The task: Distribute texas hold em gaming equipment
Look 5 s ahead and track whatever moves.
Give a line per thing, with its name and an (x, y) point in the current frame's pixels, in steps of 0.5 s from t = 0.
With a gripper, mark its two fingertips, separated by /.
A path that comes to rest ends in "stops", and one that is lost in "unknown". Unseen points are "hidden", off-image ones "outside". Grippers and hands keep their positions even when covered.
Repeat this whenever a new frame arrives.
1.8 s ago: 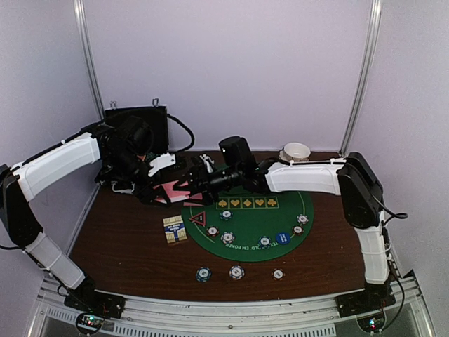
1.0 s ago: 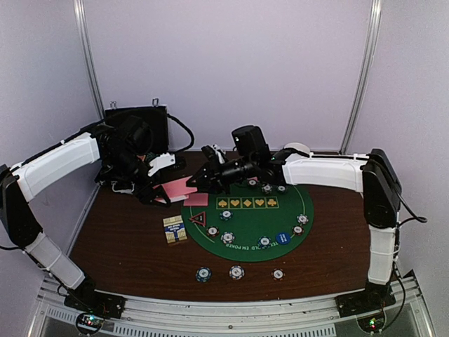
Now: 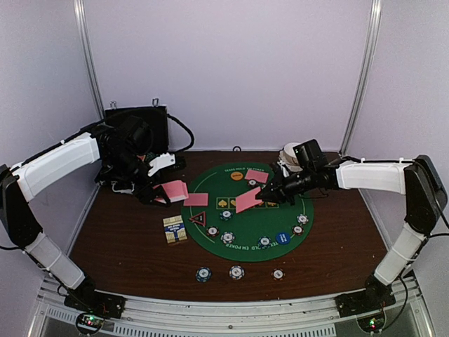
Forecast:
red-backed playing card: (248, 199) (266, 218) (268, 223) stops
red-backed playing card: (170, 190) (170, 190) (170, 190) (170, 190) (170, 190) (170, 190) (172, 189) (176, 188) (177, 187) (176, 184) (201, 169)
robot's right gripper: (256, 198)/(256, 198) (272, 216)/(272, 216) (276, 214)/(288, 218) (222, 186)/(238, 196) (179, 185)/(193, 199) (164, 187)/(177, 201) (173, 189)/(183, 201) (184, 185)/(190, 193) (189, 181)/(192, 185) (185, 182)/(187, 186) (208, 172)/(208, 172)

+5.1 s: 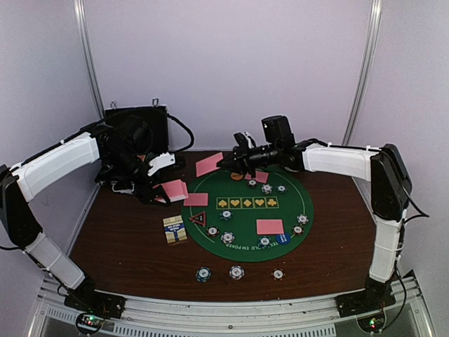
red-backed playing card: (210, 164) (200, 180) (195, 190) (194, 197) stops
red-backed playing card: (169, 190) (169, 189) (169, 189) (169, 189) (169, 189) (169, 189) (169, 189) (172, 188) (179, 185) (186, 183) (211, 164)
robot's right gripper: (217, 166)/(217, 166) (205, 183)/(205, 183) (197, 192)/(202, 196) (200, 173)/(216, 180) (191, 178)/(206, 189) (173, 189)/(188, 200) (164, 189)/(177, 201) (172, 187)/(181, 196) (183, 182)/(190, 189) (188, 183)/(190, 186) (208, 162)/(208, 162)

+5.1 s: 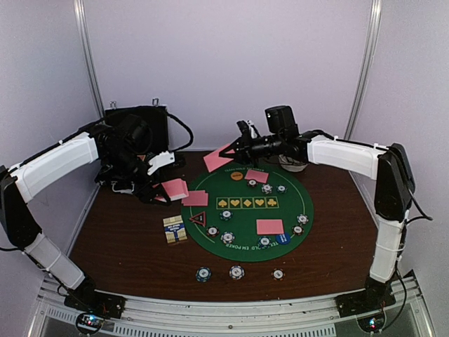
red-backed playing card: (219, 157) (245, 162) (249, 173) (248, 175) (248, 175) hidden hidden hidden hidden hidden hidden
red-backed playing card: (170, 189) (170, 189) (170, 189) (170, 189) (170, 189) (170, 189) (171, 189) (173, 189) (177, 188) (179, 187) (185, 187)
robot's right gripper: (221, 155)/(221, 155) (247, 162)/(247, 162) (247, 163)/(257, 170) (234, 144)/(253, 153) (199, 179)/(217, 189) (177, 185)/(192, 198) (167, 187)/(181, 201) (171, 190)/(180, 200) (181, 188)/(185, 192) (185, 185)/(187, 188) (191, 188)/(193, 190)

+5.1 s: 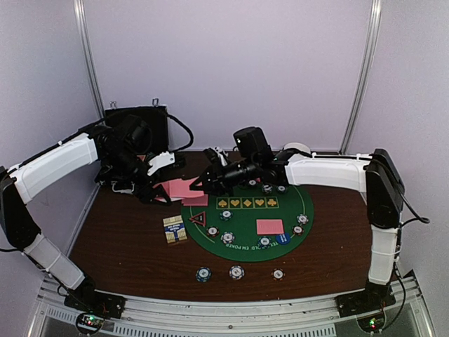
red-backed playing card: (186, 187) (214, 191) (249, 210) (262, 229) (262, 230) stops
robot's right gripper: (191, 188)/(192, 189) (215, 185)/(215, 185) (257, 214)/(257, 214) (270, 222)/(280, 224) (257, 203)/(270, 203) (255, 215)/(266, 214) (259, 226)/(269, 224) (241, 194)/(264, 196) (189, 186)/(206, 201) (172, 186)/(186, 202) (165, 192)/(178, 206)

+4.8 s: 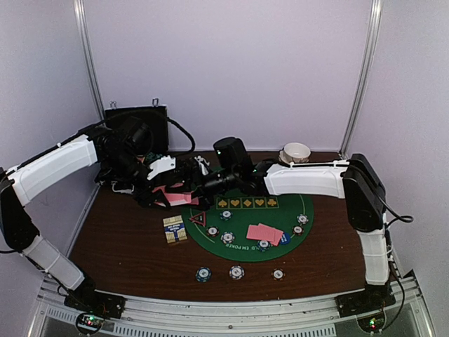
red-backed face card: (171, 193) (172, 194) (177, 194) (182, 194) (181, 193) (179, 190) (199, 183) (236, 168) hidden hidden hidden
robot's right gripper: (166, 190)/(179, 205) (170, 195)/(181, 207) (183, 193)/(192, 202) (192, 192)/(199, 199) (190, 187)/(194, 192) (190, 187)/(191, 187) (216, 184)/(216, 184) (243, 163)/(243, 163) (235, 182)/(235, 182) (235, 192)/(235, 192) (236, 201)/(238, 178)

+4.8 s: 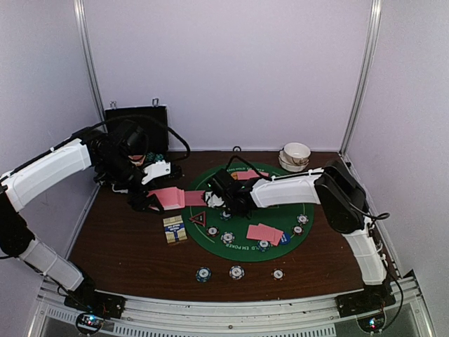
red-backed playing card: (165, 197) (165, 197) (165, 196) (165, 195) (166, 194) (166, 194) (166, 193) (169, 192) (174, 192) (174, 192) (179, 190)
robot's right gripper: (236, 200)/(236, 188) (235, 177)/(245, 151) (231, 136)/(258, 130) (196, 173)/(216, 186) (180, 185)/(197, 200) (165, 187)/(181, 203) (159, 192)/(172, 207) (171, 191)/(184, 204) (182, 185)/(191, 195) (182, 183)/(187, 190) (183, 187)/(184, 188)

